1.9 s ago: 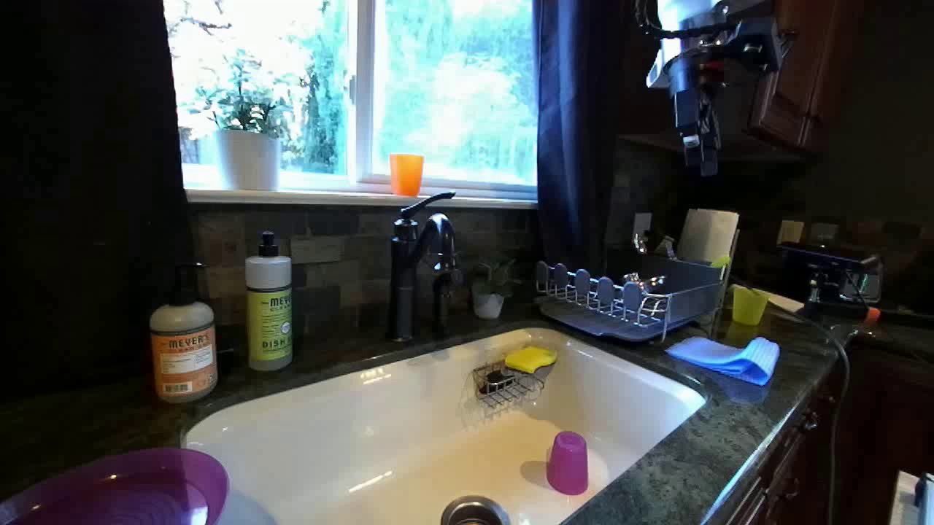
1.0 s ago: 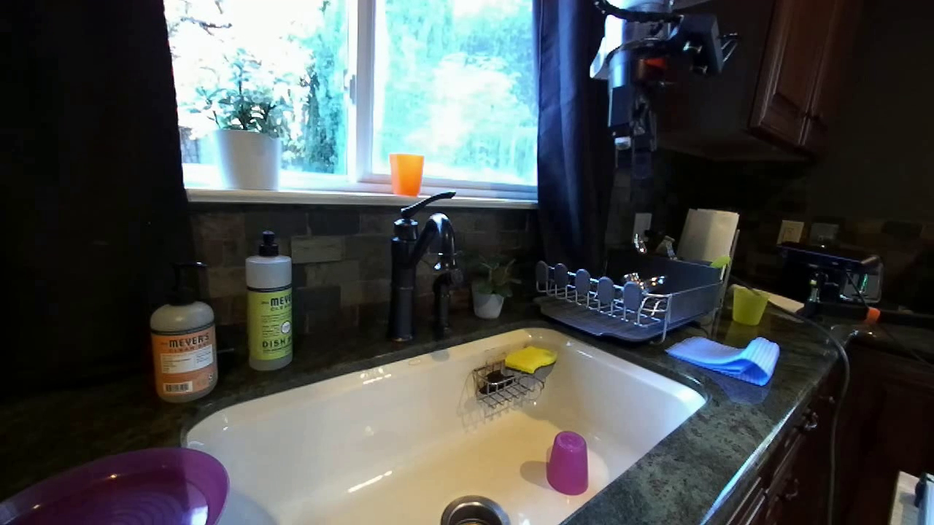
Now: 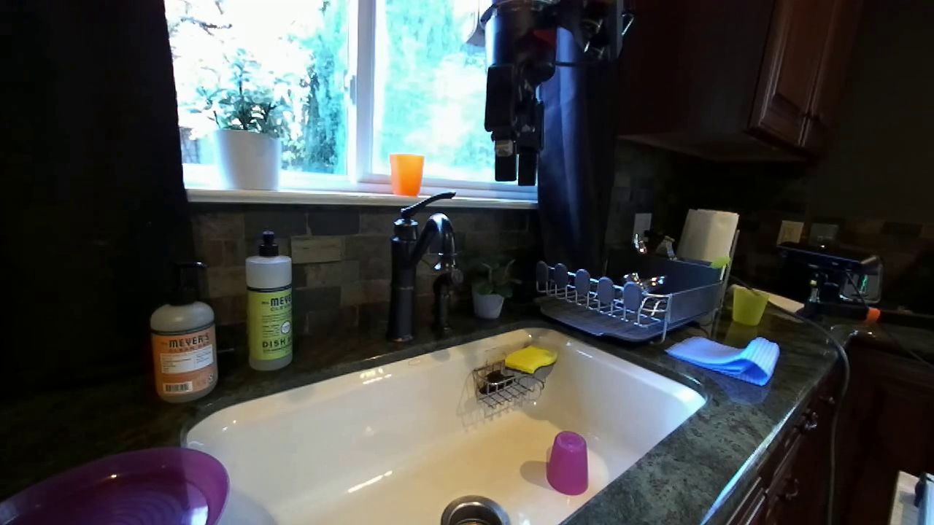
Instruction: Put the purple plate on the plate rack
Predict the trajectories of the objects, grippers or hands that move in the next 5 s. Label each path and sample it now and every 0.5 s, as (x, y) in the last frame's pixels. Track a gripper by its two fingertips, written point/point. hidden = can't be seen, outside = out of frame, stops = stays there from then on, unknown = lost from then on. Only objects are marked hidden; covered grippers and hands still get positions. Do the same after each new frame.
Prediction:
gripper: (526, 187)/(507, 184) (420, 209)/(384, 209) (343, 325)/(286, 345) (333, 321)/(273, 340) (333, 321)/(273, 340) (319, 341)/(226, 363) (305, 396)/(204, 428) (292, 409)/(190, 439) (294, 442)/(197, 477) (278, 471)/(222, 493) (254, 484)/(226, 495)

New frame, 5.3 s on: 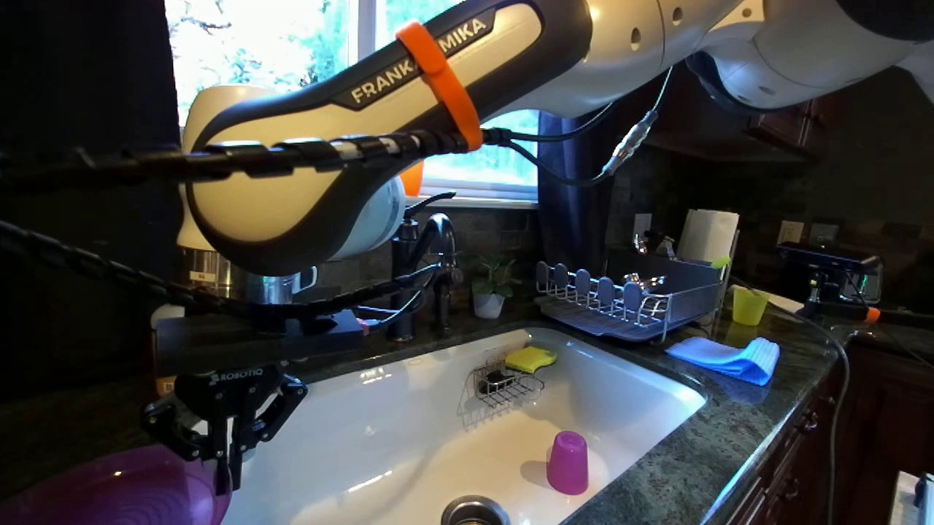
purple plate: (98, 518) (77, 464) (135, 361) (199, 253) (305, 171) (454, 136) (534, 139) (628, 131) (754, 109) (782, 127) (759, 147)
gripper: (235, 482)/(227, 484) (206, 429)/(202, 430) (229, 317)/(225, 317) (305, 216)/(301, 215) (415, 155)/(411, 155) (542, 131)/(538, 130) (628, 146)/(625, 145) (675, 135)/(672, 134) (835, 98)/(831, 98) (863, 107)/(859, 107) (828, 129)/(824, 129)

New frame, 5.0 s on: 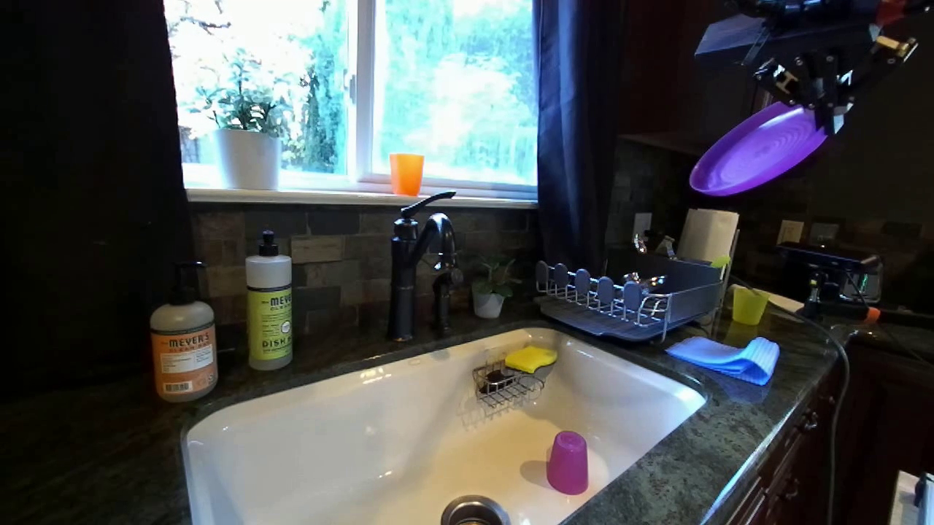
purple plate: (759, 147) (745, 150) (759, 149) (722, 155) (685, 160) (696, 174) (733, 201) (713, 218) (704, 224) (707, 243) (714, 254)
gripper: (828, 129)/(824, 129) (814, 129)/(810, 130) (822, 127)/(819, 127) (763, 124)/(761, 125) (719, 132)/(717, 133) (740, 139)/(738, 140) (768, 164)/(767, 165) (739, 186)/(738, 187) (732, 190)/(731, 191) (729, 207)/(727, 208) (740, 222)/(739, 223)

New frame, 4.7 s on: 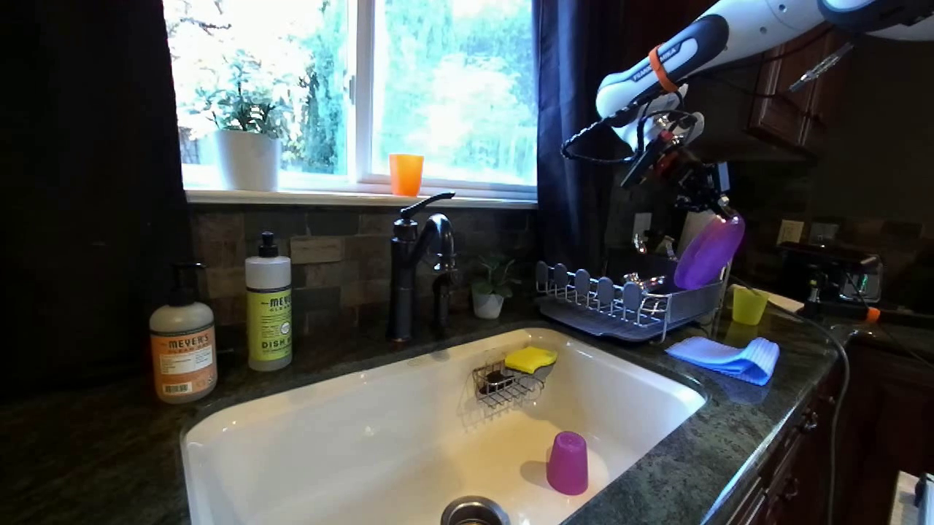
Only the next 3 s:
purple plate: (709, 252) (718, 255) (710, 253) (693, 258) (691, 269) stops
gripper: (733, 216)/(731, 217) (746, 223)/(744, 224) (733, 217)/(732, 218) (716, 225)/(715, 226) (715, 236)/(714, 237) (724, 231)/(712, 241) (725, 196)/(697, 218)

